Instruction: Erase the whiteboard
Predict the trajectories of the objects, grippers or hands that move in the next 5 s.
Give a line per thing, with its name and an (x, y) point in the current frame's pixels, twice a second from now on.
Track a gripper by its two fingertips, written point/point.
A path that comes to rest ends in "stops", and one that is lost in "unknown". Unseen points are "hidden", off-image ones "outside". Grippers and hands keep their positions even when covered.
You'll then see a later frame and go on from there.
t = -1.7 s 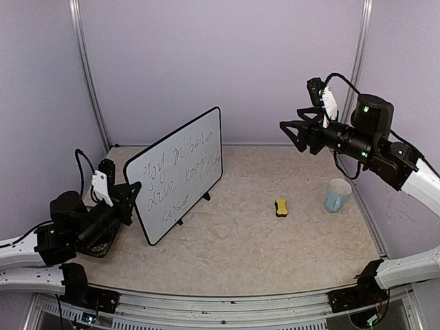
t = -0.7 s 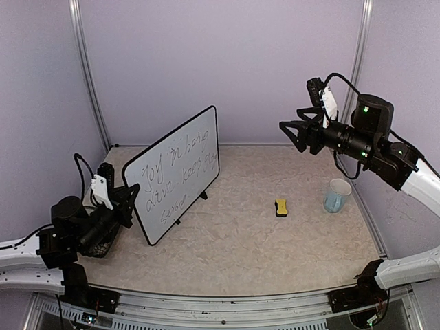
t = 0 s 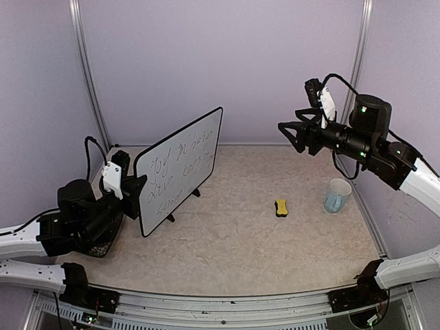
black-framed whiteboard: (177, 169) (171, 170) (165, 171) (158, 173) (153, 175) stops
robot's left gripper: (142, 176)/(144, 176) (137, 181)/(138, 181) (123, 185)/(125, 186) (115, 190)/(125, 190) (101, 192)/(128, 188) (95, 195)/(121, 184) (88, 199)/(111, 185) (93, 194)/(117, 181) (100, 190)/(127, 178) (98, 190)/(125, 178) (95, 190)/(120, 177)
robot's right gripper: (280, 125)/(297, 113) (280, 125)/(297, 113) (280, 125)/(297, 113) (280, 125)/(296, 113) (257, 139)/(272, 127) (215, 191)/(228, 176) (194, 197)/(207, 181) (190, 199)/(202, 186) (189, 202)/(200, 191) (188, 199)/(197, 190) (192, 193)/(194, 192)

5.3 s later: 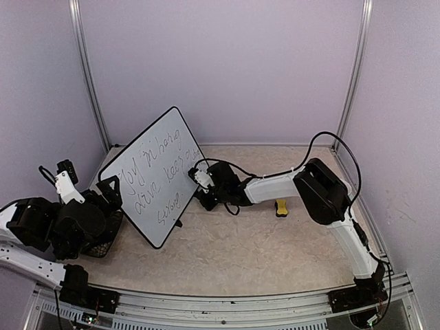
black-framed whiteboard: (157, 176) (192, 173) (209, 171) stops
yellow and black eraser: (281, 208) hidden hidden (281, 208) (281, 208) (281, 208) (281, 208) (276, 195) (270, 181) (253, 160) (225, 140)
robot's left gripper: (92, 192)/(117, 179) (96, 189)/(127, 178) (91, 185)/(118, 173) (97, 184)/(119, 174) (113, 164)/(142, 157) (126, 160)/(153, 154) (130, 160)/(157, 155) (128, 163)/(154, 157) (127, 164)/(153, 158) (115, 140)/(140, 129) (123, 139)/(139, 133)
robot's right gripper: (200, 196)/(202, 195) (232, 205)/(234, 204) (237, 213)/(240, 213) (240, 216)/(259, 213) (263, 197)/(285, 195) (281, 206)/(301, 205) (272, 208)/(289, 208) (277, 208)/(285, 208) (279, 201)/(285, 200) (254, 151)/(260, 150) (221, 141)/(227, 139)

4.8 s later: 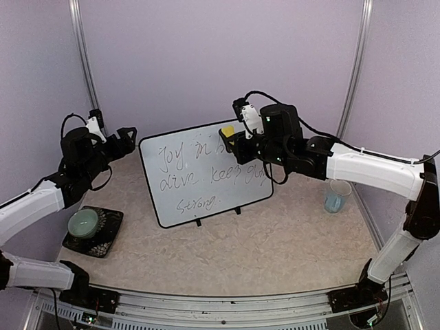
black-framed whiteboard: (208, 171) (208, 171) (208, 171) (210, 171) (213, 172) (213, 173) (212, 173) (213, 174) (214, 175) (220, 176) (230, 177)
yellow and black eraser: (228, 138) (219, 143) (218, 146) (219, 147) (219, 148) (219, 150) (223, 149) (230, 146) (240, 143) (262, 142) (264, 157)
robot's left gripper: (114, 138)/(135, 130) (135, 145)/(147, 142) (147, 149)/(151, 148) (151, 150)/(154, 150) (156, 152)/(157, 153) (157, 157)/(158, 158) (155, 160)/(156, 160) (156, 160)/(157, 160) (163, 164)/(164, 164) (176, 174)/(178, 175) (195, 182)/(196, 183)
robot's right gripper: (227, 140)/(234, 138) (218, 146)/(224, 143) (217, 149)/(223, 146) (218, 149)/(224, 146) (218, 150)/(224, 147) (218, 153)/(223, 150) (221, 151)/(227, 148) (226, 147)/(233, 144) (239, 143)/(245, 141) (260, 142)/(266, 141) (265, 157)/(271, 156)

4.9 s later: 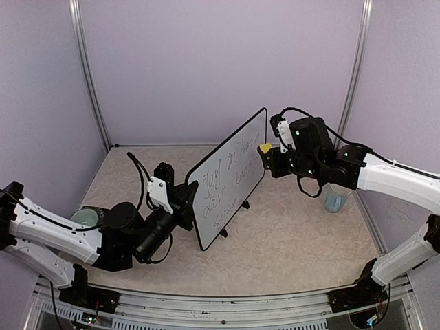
black-framed whiteboard: (230, 177) (228, 177) (225, 177) (221, 178) (219, 179) (218, 179) (217, 179) (217, 179) (216, 179) (214, 179) (212, 178)
yellow and black eraser: (267, 156) (245, 163) (221, 171) (210, 181) (207, 192) (201, 185) (200, 187) (202, 194) (193, 174) (203, 201) (200, 190)
robot's left gripper: (194, 183)/(196, 183) (197, 180)/(198, 181) (191, 180)/(193, 180) (183, 178)/(185, 179) (181, 178)/(182, 179) (180, 178)/(182, 178) (178, 178)/(180, 178) (178, 177)/(180, 177) (177, 177)/(179, 177) stops
robot's right gripper: (265, 157)/(271, 156) (254, 161)/(260, 159) (218, 175)/(224, 171) (206, 183)/(211, 179) (208, 202)/(212, 198) (195, 177)/(200, 173) (201, 195)/(205, 190) (200, 194)/(204, 190) (193, 184)/(198, 180) (202, 205)/(206, 201) (193, 171)/(198, 167)

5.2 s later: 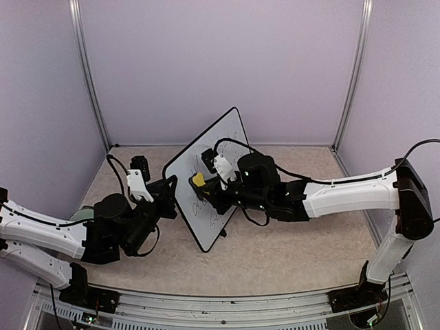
black-framed whiteboard: (212, 178) (211, 178) (211, 177) (209, 177) (206, 175) (206, 175) (206, 175) (205, 175) (202, 175) (200, 175) (198, 176)
yellow and black eraser: (199, 186) (201, 178) (202, 171) (202, 186) (196, 174) (199, 177) (199, 157) (205, 177) (203, 180) (195, 158) (199, 144)
robot's left gripper: (173, 178)/(175, 178) (173, 177)/(174, 177) (173, 177)/(175, 177) (172, 177)/(174, 177) (171, 177)/(173, 177) (170, 177)/(172, 177) (171, 177)/(173, 177) (171, 178)/(172, 178) (170, 177)/(172, 177) (168, 177)/(170, 177) (164, 178)/(165, 178)
robot's right gripper: (198, 190)/(202, 186) (204, 201)/(209, 197) (201, 174)/(205, 171) (204, 200)/(208, 196) (191, 166)/(195, 162) (206, 199)/(209, 195) (198, 158)/(202, 155) (205, 185)/(208, 182) (203, 184)/(207, 181) (193, 159)/(197, 156) (198, 149)/(202, 147)

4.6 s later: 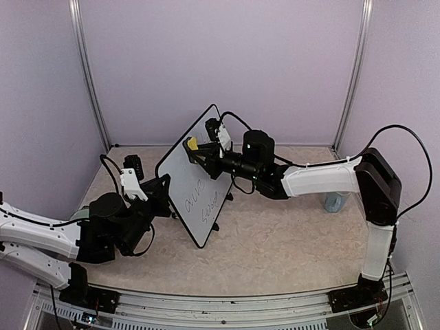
black-framed whiteboard: (199, 175) (198, 176) (197, 177) (196, 178) (194, 178) (194, 178) (193, 178) (193, 178) (192, 178) stops
yellow and black eraser: (192, 150) (202, 142) (211, 135) (216, 132) (203, 144) (186, 162) (194, 143) (198, 137) (191, 155) (186, 165) (210, 146)
robot's left gripper: (167, 177)/(168, 177) (163, 178)/(165, 178) (162, 179)/(164, 179) (160, 180)/(162, 180) (158, 182)/(160, 182) (158, 184)/(160, 184) stops
robot's right gripper: (192, 152)/(195, 149) (202, 147)/(206, 144) (209, 136)/(213, 134) (217, 134)/(221, 132) (208, 149)/(212, 147) (181, 174)/(185, 169) (194, 142)/(198, 140) (209, 136)/(213, 134) (186, 163)/(190, 159) (186, 165)/(190, 162) (208, 147)/(212, 146)

